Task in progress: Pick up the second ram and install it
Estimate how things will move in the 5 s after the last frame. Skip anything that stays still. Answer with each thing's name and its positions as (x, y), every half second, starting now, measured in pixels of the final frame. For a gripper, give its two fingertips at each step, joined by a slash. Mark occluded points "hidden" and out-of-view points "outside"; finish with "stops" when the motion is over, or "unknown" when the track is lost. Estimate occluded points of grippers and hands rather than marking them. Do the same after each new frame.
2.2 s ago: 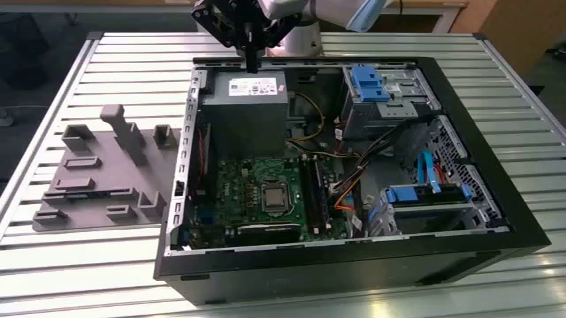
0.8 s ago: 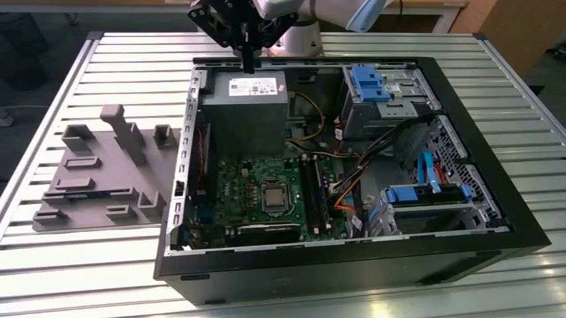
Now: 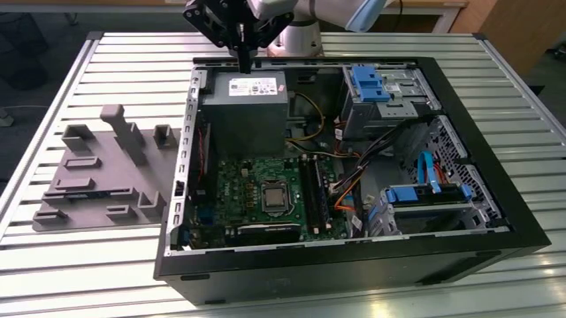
gripper: (246, 71)/(245, 71) (245, 71)/(245, 71) (245, 71)/(244, 71) (243, 71)/(243, 71) (241, 72)/(241, 72) (239, 72)/(238, 72) (237, 72)/(237, 72) (234, 72)/(234, 72) (230, 72)/(229, 72) (227, 74)/(226, 74) (222, 75)/(222, 75)

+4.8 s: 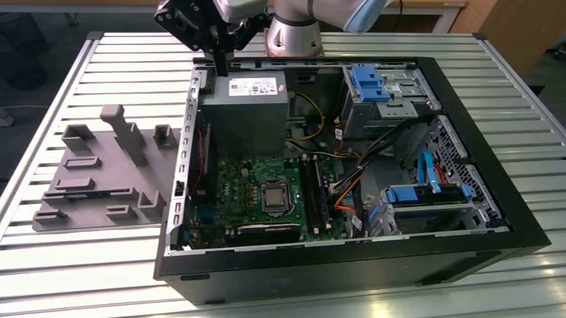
gripper: (224, 75)/(223, 75) (220, 76)/(220, 76) (217, 79)/(217, 79) (214, 81)/(214, 81) (214, 81)/(213, 81) (213, 81)/(212, 81) (207, 81)/(206, 81) (202, 81)/(202, 81) (200, 82)/(199, 82) stops

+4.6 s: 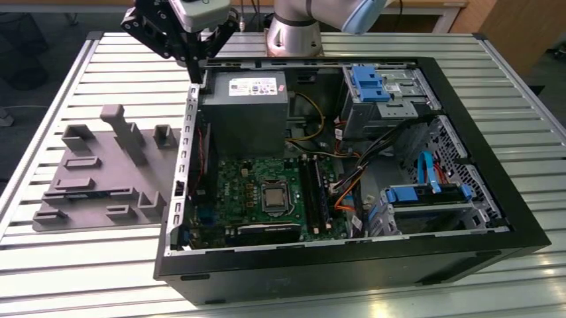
gripper: (199, 82)/(199, 82) (197, 82)/(196, 82) (196, 82)/(195, 82) (195, 82)/(195, 82) (194, 82)/(194, 82) (194, 82)/(194, 82) (191, 82)/(191, 82) (184, 83)/(183, 83) (178, 84)/(178, 84) (171, 87)/(171, 87) (161, 89)/(161, 89)

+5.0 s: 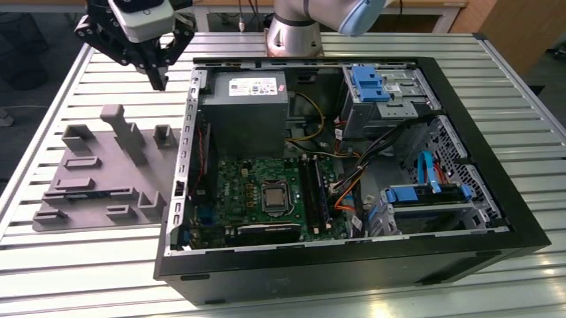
gripper: (161, 89)/(161, 89) (158, 92)/(157, 92) (153, 95)/(152, 95) (137, 96)/(136, 96) (119, 97)/(119, 97) (105, 98)/(105, 98) (104, 98)/(104, 98) (95, 100)/(95, 100) (86, 106)/(86, 106) (74, 109)/(73, 109) (64, 113)/(63, 113)

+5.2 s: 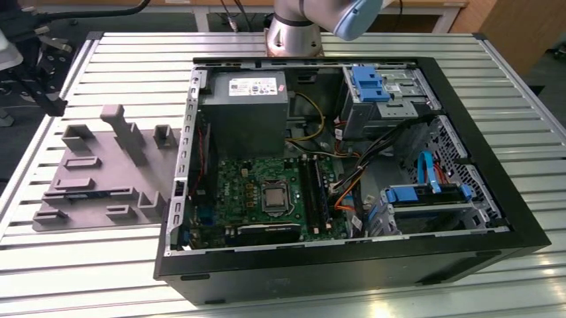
gripper: (59, 115)/(58, 115) (45, 116)/(45, 116) (40, 117)/(40, 117) (40, 117)/(39, 117) (40, 117)/(39, 117) (39, 117)/(39, 117) stops

